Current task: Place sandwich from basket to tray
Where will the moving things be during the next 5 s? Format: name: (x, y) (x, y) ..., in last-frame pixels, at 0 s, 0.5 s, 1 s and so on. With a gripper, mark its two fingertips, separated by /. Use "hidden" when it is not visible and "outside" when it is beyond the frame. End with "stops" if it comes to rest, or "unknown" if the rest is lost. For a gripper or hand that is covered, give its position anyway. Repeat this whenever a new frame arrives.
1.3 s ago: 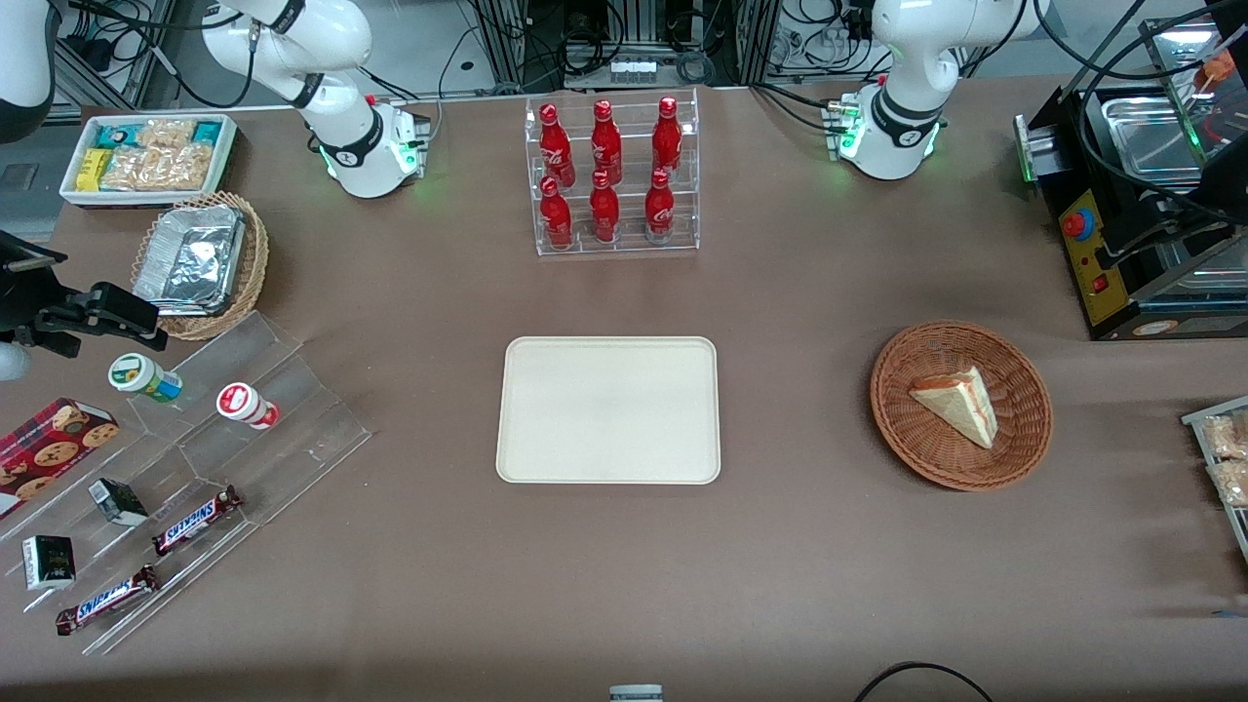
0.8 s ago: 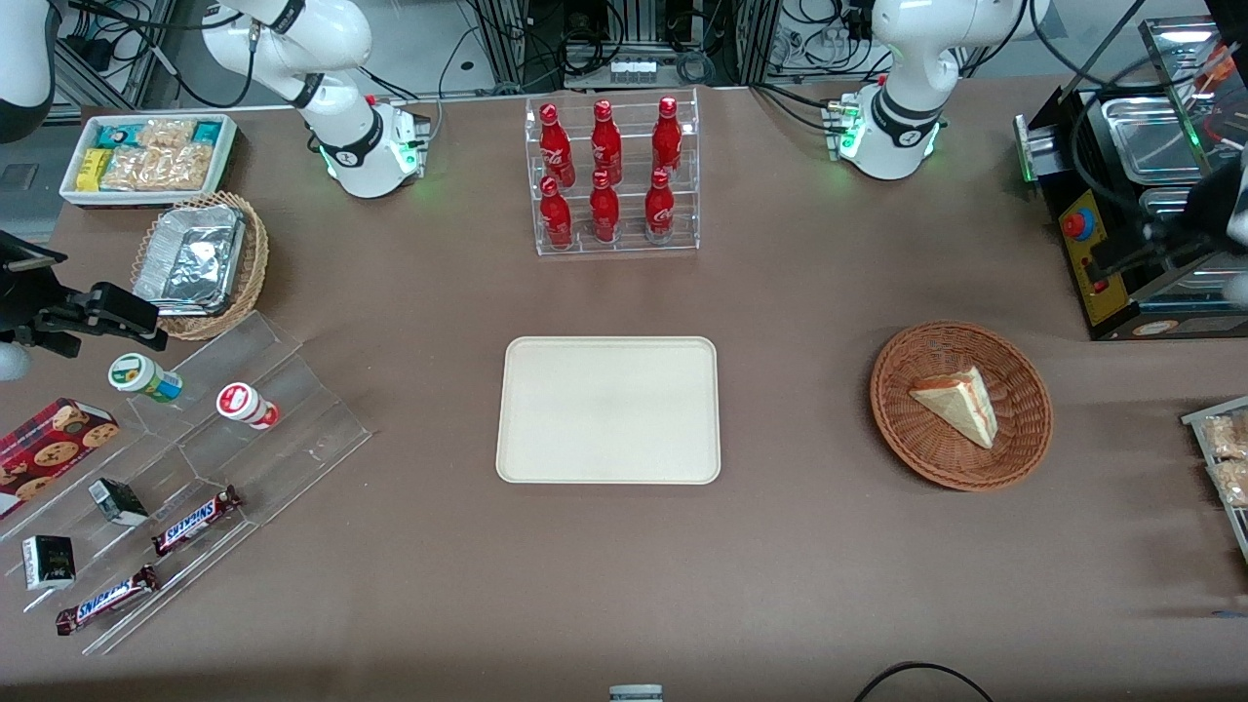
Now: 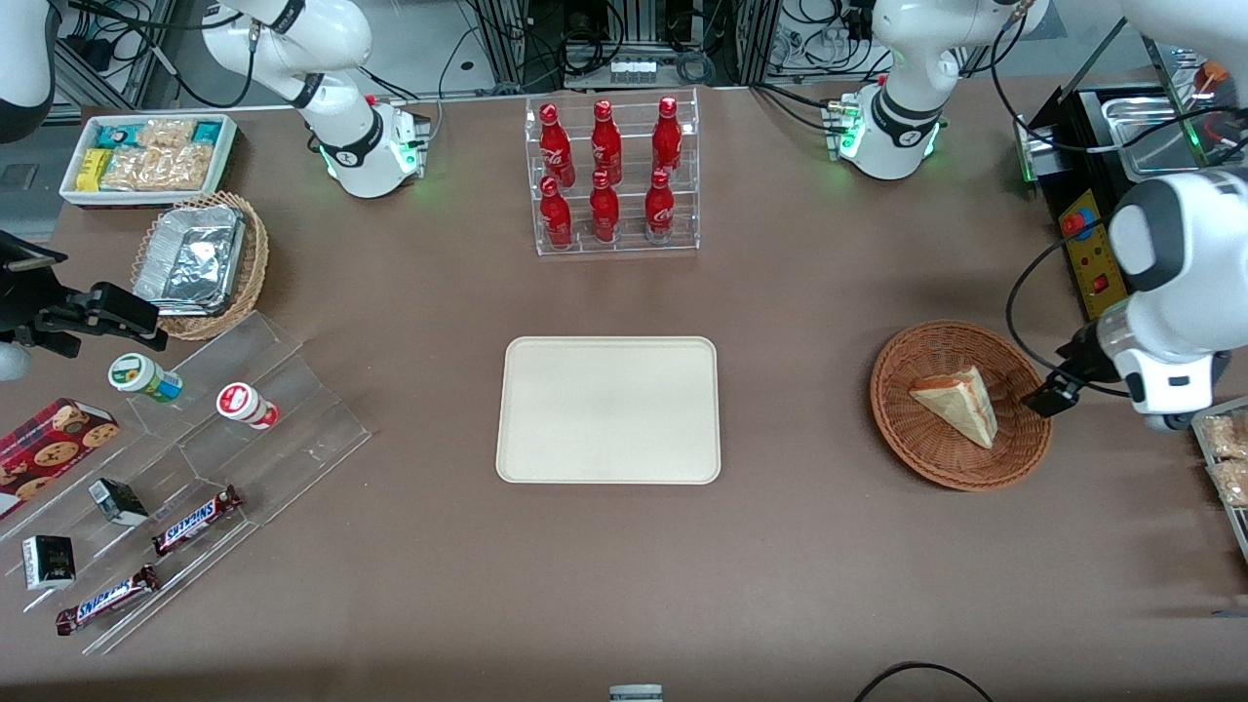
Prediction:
triangular sandwich: (959, 404) (959, 404) (959, 404) (958, 402) (950, 396) (943, 389) (867, 391) (736, 403) (694, 414) (664, 422) (662, 415)
gripper: (1028, 402)/(1060, 357) (986, 400)/(1013, 357) (964, 412)/(989, 370) (955, 415)/(980, 374) (959, 407)/(967, 391) (953, 393)/(961, 385) (876, 367)/(885, 362) (730, 367)/(739, 365) (669, 396)/(678, 395) stops

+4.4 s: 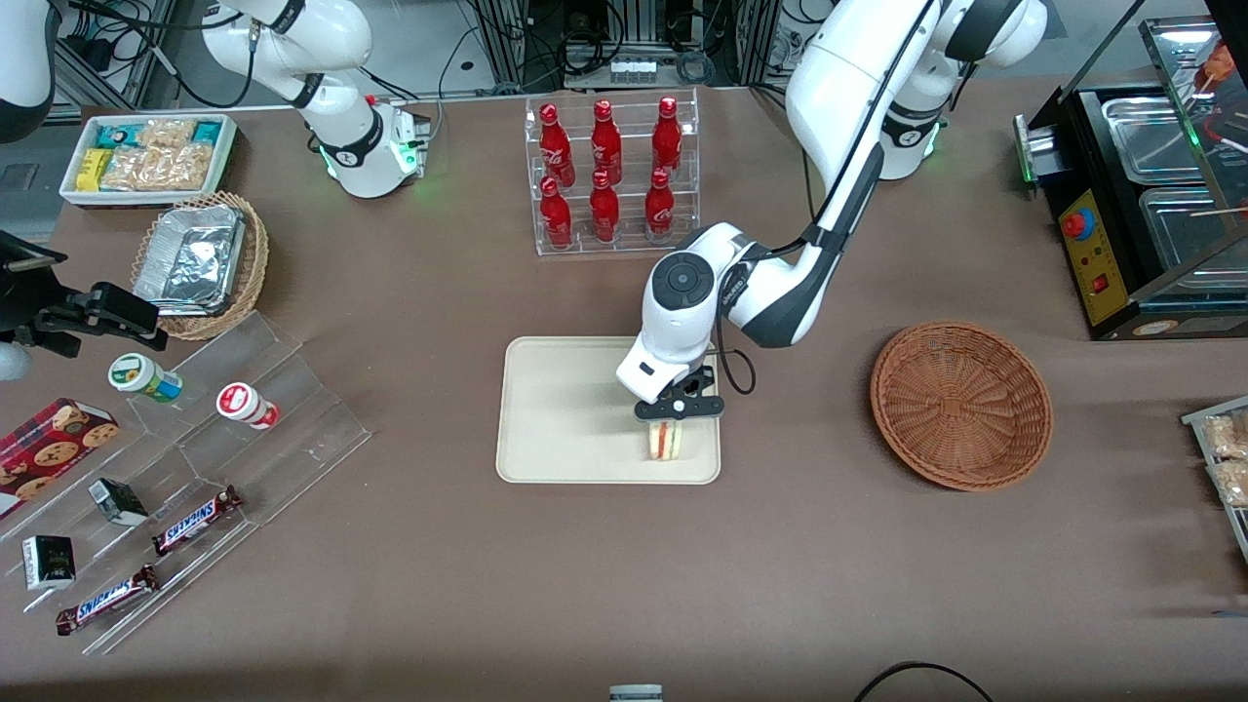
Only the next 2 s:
gripper: (663, 401)/(672, 400) (663, 397)/(673, 397) (646, 400)/(688, 397) (718, 392)/(779, 375) (879, 368)/(945, 342)

